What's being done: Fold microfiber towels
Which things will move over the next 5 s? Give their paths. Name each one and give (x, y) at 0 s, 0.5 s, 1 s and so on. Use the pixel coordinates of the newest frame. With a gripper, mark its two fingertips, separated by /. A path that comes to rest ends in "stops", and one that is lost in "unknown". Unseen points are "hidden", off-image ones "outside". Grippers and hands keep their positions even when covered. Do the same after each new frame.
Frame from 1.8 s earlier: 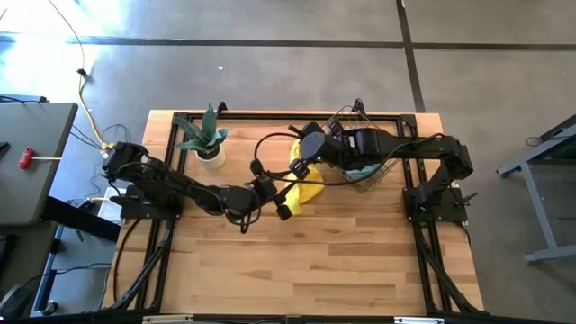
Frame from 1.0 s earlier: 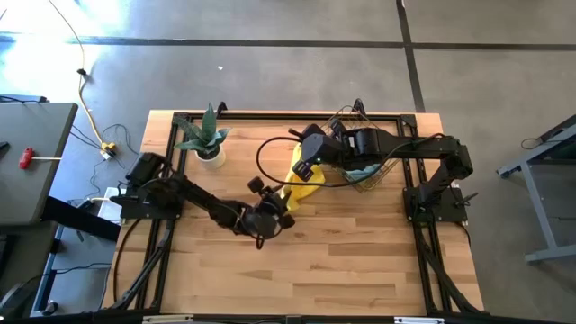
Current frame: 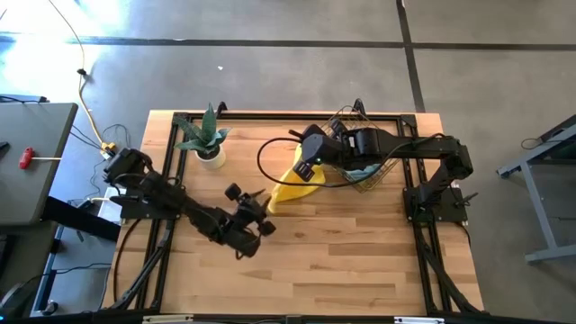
yellow microfiber towel: (299, 179) (300, 179) (301, 178) (300, 179) (299, 179) (297, 180) (285, 193) (266, 214) (258, 175) (266, 193) (268, 223)
robot's left gripper: (265, 189)/(270, 196) (272, 183)/(278, 188) (286, 180)/(292, 186) (285, 183)/(290, 188) (266, 188)/(271, 193) (264, 196)/(265, 197) (253, 194)/(253, 194) (234, 198)/(234, 198) (226, 152)/(226, 152) (234, 206)/(234, 206) (240, 264)/(240, 264)
robot's right gripper: (305, 144)/(305, 144) (305, 143)/(305, 143) (305, 143)/(305, 143) (308, 143)/(308, 143) (308, 143)/(308, 143) (308, 143)/(308, 143) (302, 168)/(302, 168) (306, 188)/(306, 188) (304, 151)/(304, 151) (313, 200)/(313, 200) (316, 245)/(316, 244)

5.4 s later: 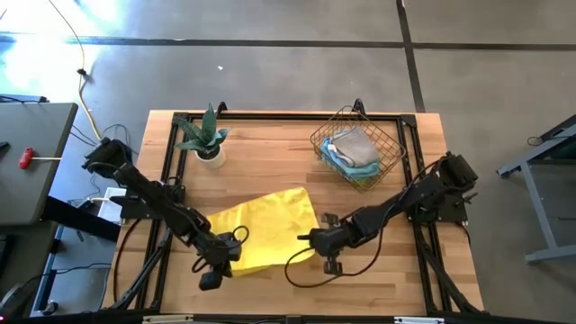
yellow microfiber towel: (262, 231) (264, 223) (263, 221) (263, 218) (262, 216) (262, 215) (262, 215) (262, 215) (262, 215) (262, 215) (262, 224)
robot's left gripper: (232, 278)/(232, 278) (220, 240)/(220, 240) (217, 225)/(217, 225) (217, 215)/(217, 215) (218, 210)/(219, 213) (216, 212)/(218, 222) (223, 223)/(224, 231) (215, 226)/(216, 233) (218, 225)/(218, 232) (218, 225)/(218, 233) (224, 247)/(224, 254)
robot's right gripper: (317, 251)/(317, 249) (309, 213)/(309, 213) (306, 195)/(306, 194) (302, 190)/(302, 189) (305, 189)/(304, 184) (311, 211)/(312, 204) (312, 222)/(312, 214) (319, 217)/(320, 210) (324, 209)/(325, 202) (317, 201)/(321, 196) (312, 210)/(321, 205)

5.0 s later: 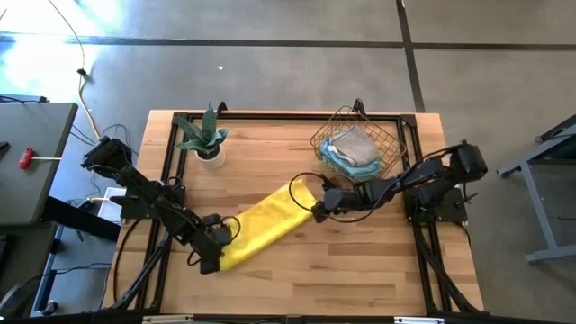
robot's left gripper: (224, 247)/(224, 254) (224, 247)/(223, 255) (224, 246)/(224, 253) (226, 247)/(225, 255) (229, 255)/(229, 262) (227, 254)/(225, 261) (219, 257)/(215, 264) (218, 258)/(214, 265) (218, 257)/(214, 265) (218, 253)/(215, 261) (219, 252)/(216, 260)
robot's right gripper: (312, 210)/(321, 205) (307, 210)/(315, 206) (312, 209)/(312, 209) (324, 208)/(324, 208) (324, 200)/(324, 200) (288, 221)/(288, 221) (259, 230)/(259, 230) (252, 237)/(252, 237) (248, 252)/(249, 252) (251, 273)/(251, 263) (250, 270)/(248, 258)

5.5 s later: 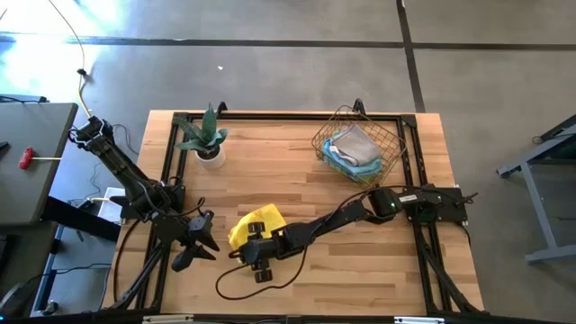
yellow microfiber towel: (257, 234) (257, 234) (257, 239) (259, 242) (259, 242) (259, 242) (260, 236) (277, 224) (313, 191) (338, 156) (354, 142)
robot's left gripper: (219, 252)/(215, 260) (218, 251)/(215, 259) (218, 251)/(215, 258) (218, 251)/(215, 258) (218, 250)/(215, 258) (220, 248)/(217, 256) (220, 248)/(217, 256) (220, 249)/(217, 256) (220, 248)/(217, 256) (224, 243)/(222, 250) (246, 200)/(247, 208)
robot's right gripper: (247, 261)/(245, 250) (244, 257)/(243, 252) (243, 262)/(243, 262) (252, 277)/(251, 272) (253, 278)/(249, 264) (254, 278)/(250, 265) (253, 263)/(252, 260) (262, 241)/(262, 241) (297, 180)/(297, 180) (335, 135)/(335, 135) (352, 113)/(352, 113)

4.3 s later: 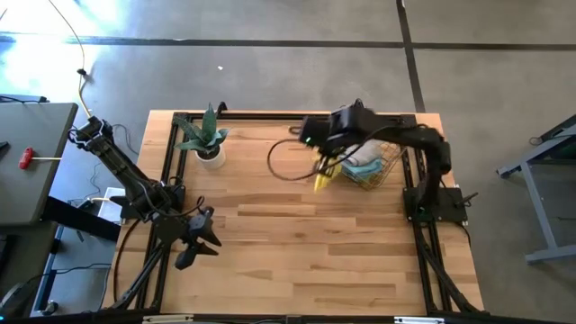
yellow microfiber towel: (331, 162) (348, 148) (361, 142) (371, 149) (371, 150) (361, 147) (353, 143) (350, 146) stops
robot's left gripper: (221, 247)/(218, 255) (235, 223)/(234, 231) (271, 189)/(270, 198) (293, 184)/(292, 192) stops
robot's right gripper: (324, 151)/(324, 151) (351, 114)/(351, 114) (361, 128)/(361, 128) (384, 138)/(384, 138) (383, 122)/(383, 122) (343, 138)/(343, 138) (350, 124)/(350, 124) (331, 143)/(332, 141) (333, 137)/(339, 130) (343, 155)/(350, 151) (344, 155)/(351, 151)

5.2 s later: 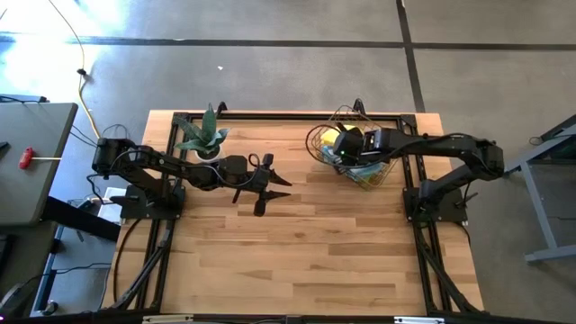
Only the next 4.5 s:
robot's left gripper: (292, 186)/(291, 194) (292, 187)/(291, 195) (292, 187)/(291, 195) (291, 187)/(290, 195) (291, 187)/(290, 195) (291, 187)/(290, 194) (266, 187)/(264, 195) (243, 197)/(243, 206) (240, 192)/(241, 200) (240, 191)/(241, 199)
robot's right gripper: (346, 158)/(354, 154) (345, 164)/(352, 160) (348, 159)/(349, 158) (360, 164)/(360, 164) (369, 174)/(369, 174) (368, 176)/(373, 171) (348, 172)/(351, 165) (347, 187)/(349, 180) (349, 192)/(350, 185) (351, 193)/(352, 186)

